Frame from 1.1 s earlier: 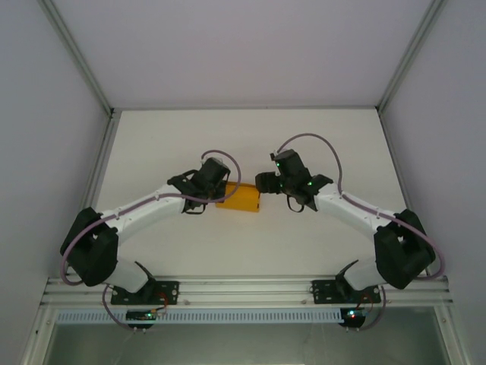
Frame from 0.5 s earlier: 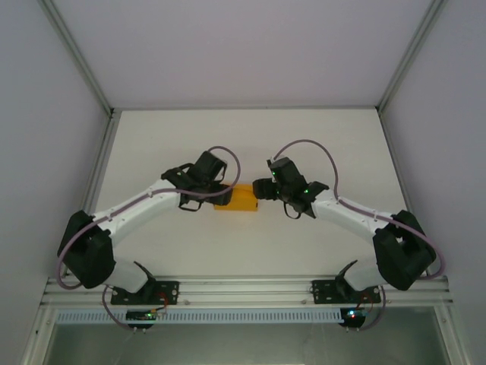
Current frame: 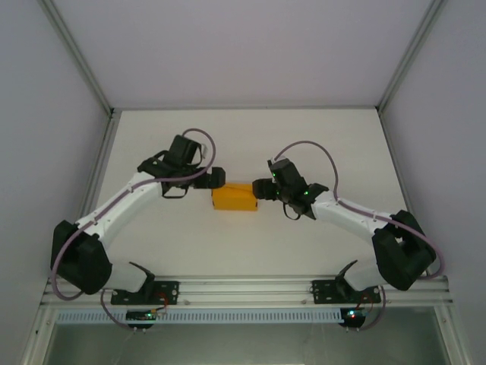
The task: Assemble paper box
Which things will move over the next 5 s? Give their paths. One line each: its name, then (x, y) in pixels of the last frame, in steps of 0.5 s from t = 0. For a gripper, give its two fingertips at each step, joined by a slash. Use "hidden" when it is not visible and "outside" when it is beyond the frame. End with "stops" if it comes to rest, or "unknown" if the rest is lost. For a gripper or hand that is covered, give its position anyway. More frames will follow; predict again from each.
robot's left gripper: (195, 176)/(221, 176) (200, 184)/(215, 181) (211, 189)/(214, 188) (213, 188)/(213, 188) (214, 185)/(214, 185) (208, 188)/(219, 187) (198, 176)/(222, 173) (159, 188)/(185, 181) (156, 196)/(182, 187) stops
robot's right gripper: (256, 185)/(274, 182) (256, 185)/(273, 182) (256, 189)/(267, 187) (254, 189)/(256, 189) (255, 187)/(255, 187) (256, 186)/(259, 185) (249, 176)/(271, 170) (234, 202)/(235, 176) (237, 196)/(237, 181) (247, 190)/(248, 173) (243, 216)/(246, 188)

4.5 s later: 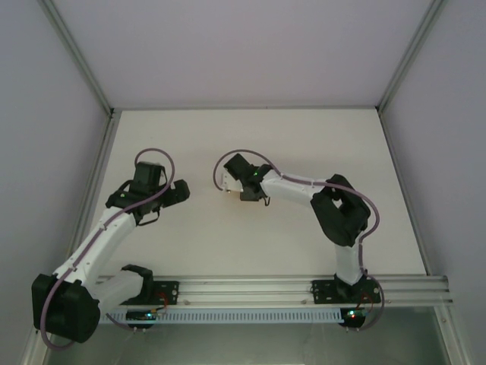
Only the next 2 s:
robot's left gripper: (156, 196)/(182, 187) (156, 198)/(181, 189) (122, 184)/(149, 174) (122, 178)/(148, 170) (130, 177)/(156, 172)
robot's right gripper: (247, 190)/(248, 172) (243, 216)/(245, 188) (305, 172)/(331, 163) (317, 179)/(342, 177) (319, 171)/(345, 171)

